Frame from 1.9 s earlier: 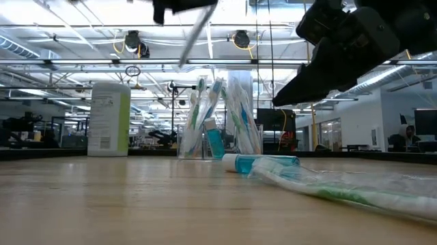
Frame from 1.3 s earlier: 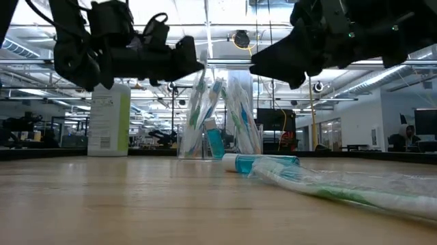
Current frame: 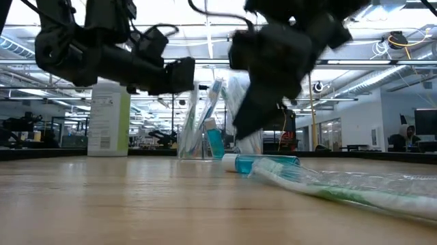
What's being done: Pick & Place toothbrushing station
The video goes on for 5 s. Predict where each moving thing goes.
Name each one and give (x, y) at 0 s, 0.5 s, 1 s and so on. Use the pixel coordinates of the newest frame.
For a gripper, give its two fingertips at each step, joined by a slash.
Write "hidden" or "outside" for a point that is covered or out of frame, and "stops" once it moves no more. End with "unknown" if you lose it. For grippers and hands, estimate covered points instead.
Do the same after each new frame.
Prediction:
small blue mouthwash bottle: (262, 165) (268, 164) (284, 167) (285, 167) (285, 167) (275, 166) (270, 165) (270, 165) (275, 165) (279, 165) (263, 151)
robot's left gripper: (184, 88)/(194, 87) (176, 70)/(188, 68) (175, 77)/(187, 77) (175, 78)/(187, 77) (175, 79)/(187, 78) (175, 79)/(187, 79) (175, 79)/(187, 78) (177, 80)/(189, 77) (179, 80)/(190, 77) (179, 80)/(190, 77) (172, 54)/(184, 52)
robot's right gripper: (237, 124)/(239, 136) (239, 154)/(245, 156) (241, 143)/(249, 147) (260, 127)/(279, 132) (263, 157)/(285, 164) (268, 161)/(285, 167) (271, 151)/(275, 153) (282, 113)/(275, 116) (311, 160)/(292, 155) (316, 171)/(298, 165) (288, 153)/(281, 149)

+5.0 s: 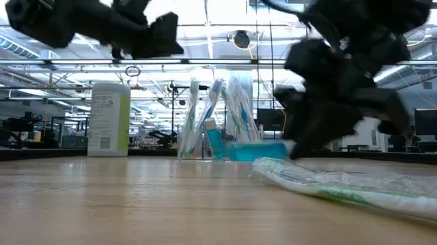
small blue mouthwash bottle: (263, 151) (217, 76) (223, 98) (229, 121) (228, 128) (227, 134) (226, 141) stops
robot's left gripper: (172, 54)/(184, 52) (161, 52)/(172, 52) (160, 59)/(171, 59) (160, 61)/(171, 61) (160, 61)/(171, 61) (160, 62)/(171, 62) (167, 63)/(177, 61) (187, 59)/(192, 51) (189, 58)/(193, 47) (189, 60)/(192, 48) (187, 65)/(190, 54)
robot's right gripper: (288, 153)/(281, 149) (238, 73)/(233, 67) (247, 96)/(241, 91) (246, 112)/(238, 106) (237, 102)/(229, 92) (237, 103)/(234, 92) (226, 101)/(229, 99) (245, 98)/(246, 99) (291, 95)/(288, 112) (284, 161)/(281, 183) (280, 184)/(273, 188)

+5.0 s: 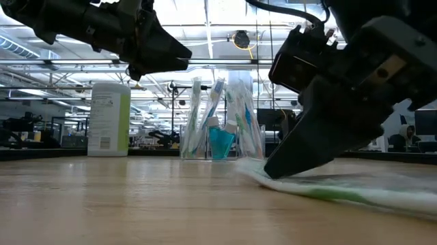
wrapped green and white toothbrush: (340, 189) (302, 142) (243, 80) (247, 113) stops
robot's left gripper: (187, 65)/(190, 54) (185, 70)/(188, 60) (186, 70)/(188, 60) (186, 70)/(189, 60) (186, 69)/(189, 59) (186, 69)/(189, 58) (186, 67)/(189, 55) (186, 65)/(189, 54) (187, 62)/(189, 55) (184, 78)/(187, 71) (184, 84)/(188, 77)
robot's right gripper: (280, 184)/(273, 188) (233, 109)/(233, 109) (238, 38)/(238, 38) (252, 82)/(252, 82) (252, 95)/(252, 95) (254, 99)/(260, 96) (279, 73)/(281, 76) outside outside outside outside

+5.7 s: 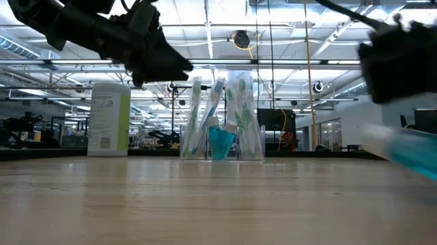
small blue mouthwash bottle: (411, 152) (276, 96) (244, 92) (238, 83) (248, 93) (250, 95) (248, 95) (246, 94) (242, 90) (233, 86) (223, 88)
robot's left gripper: (187, 77)/(191, 68) (195, 55)/(196, 41) (205, 50)/(206, 34) (208, 53)/(209, 40) (207, 57)/(208, 45) (231, 65)/(234, 51) (251, 73)/(256, 59) (249, 77)/(255, 65) (247, 77)/(254, 66) (248, 77)/(251, 72) (225, 74)/(230, 72)
robot's right gripper: outside (267, 114)/(267, 114) (246, 104)/(246, 104) (241, 98)/(241, 98) (252, 112)/(253, 113) (252, 110)/(252, 111) (253, 112)/(252, 112) (246, 107)/(246, 108) (244, 105)/(245, 106) (242, 101)/(244, 103) (246, 108)/(253, 109)

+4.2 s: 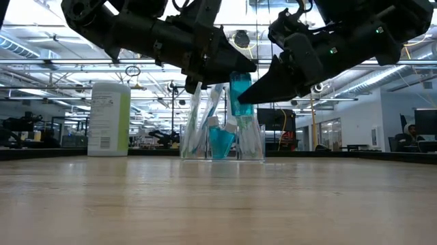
small blue mouthwash bottle: (240, 88) (228, 86) (220, 92) (215, 107) (215, 123) (216, 134) (215, 139) stops
robot's left gripper: (248, 76)/(253, 68) (241, 78)/(245, 74) (220, 81)/(225, 80) (220, 96)/(224, 95) (219, 101)/(223, 100) (221, 112)/(227, 110) (218, 89)/(229, 84) (200, 61)/(204, 59) (200, 63)/(200, 63) (164, 4)/(164, 3) (132, 25)/(132, 25)
robot's right gripper: (241, 99)/(242, 100) (246, 108)/(250, 108) (245, 109)/(253, 109) (245, 111)/(252, 112) (244, 111)/(251, 112) (246, 113)/(253, 116) (251, 117)/(257, 120) (250, 116)/(257, 119) (251, 117)/(258, 120) (277, 58)/(276, 63) (324, 42)/(324, 42)

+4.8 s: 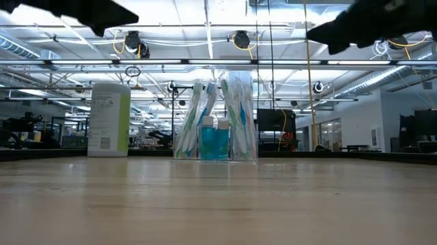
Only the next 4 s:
robot's left gripper: (141, 18)/(141, 17) (123, 35)/(123, 35) (106, 28)/(105, 27) (106, 50)/(105, 50) (99, 55)/(97, 54) stops
robot's right gripper: (306, 32)/(305, 32) (340, 49)/(340, 49) (345, 63)/(345, 63) (347, 73)/(347, 73) (345, 67)/(345, 67) (343, 52)/(343, 52) stops

